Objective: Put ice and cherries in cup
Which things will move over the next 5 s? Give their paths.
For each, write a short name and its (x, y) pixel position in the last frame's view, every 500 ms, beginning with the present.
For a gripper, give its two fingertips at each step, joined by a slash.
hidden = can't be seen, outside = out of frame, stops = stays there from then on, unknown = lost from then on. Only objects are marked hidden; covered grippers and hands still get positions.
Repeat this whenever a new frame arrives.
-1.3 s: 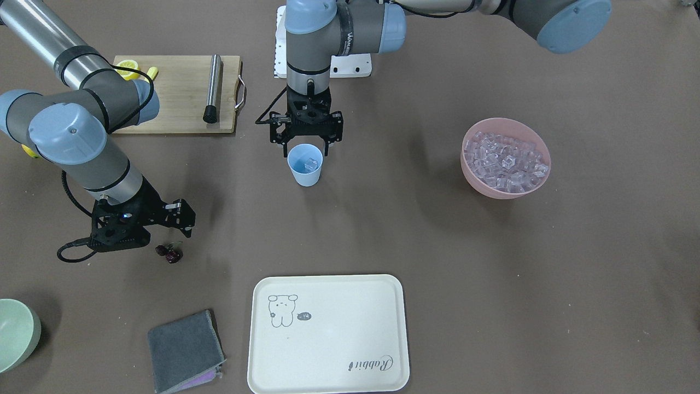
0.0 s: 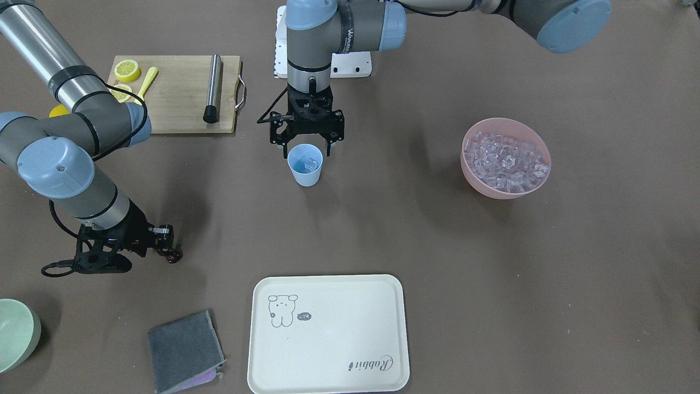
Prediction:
dark red cherries: (171, 254) (170, 254) (169, 254) (172, 251) (183, 244) (242, 202) (297, 162) (309, 152) (313, 148) (307, 155) (307, 162)
robot's left gripper: (325, 154)/(287, 156) (324, 153)/(285, 154) (323, 151)/(284, 152) (323, 150)/(285, 151) (328, 149)/(290, 149) (366, 128)/(328, 126) (403, 130)/(363, 128) (419, 132)/(378, 130) stops
robot's right gripper: (165, 253)/(145, 254) (165, 249)/(150, 250) (164, 249)/(151, 249) (158, 249)/(150, 249) (170, 235)/(162, 236) (215, 189)/(209, 190) (290, 151)/(284, 152) (311, 137)/(305, 137) (307, 140)/(301, 140) (304, 142)/(296, 143) (317, 140)/(281, 143)

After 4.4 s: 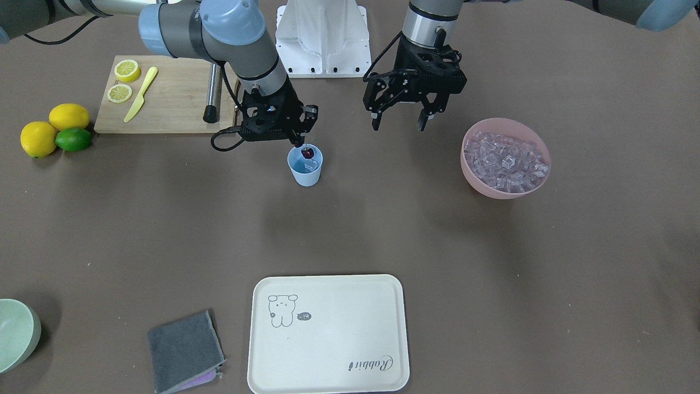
robot's left gripper: (418, 130)/(376, 129) (419, 130)/(378, 130) (427, 132)/(385, 132) (503, 144)/(455, 144) (650, 156)/(597, 147) outside/(651, 151) outside/(672, 147) outside/(677, 144) outside/(694, 146) outside outside
robot's right gripper: (302, 143)/(296, 143) (315, 141)/(285, 142) (294, 156)/(254, 157) (165, 186)/(118, 194) (5, 187)/outside outside outside outside outside stops

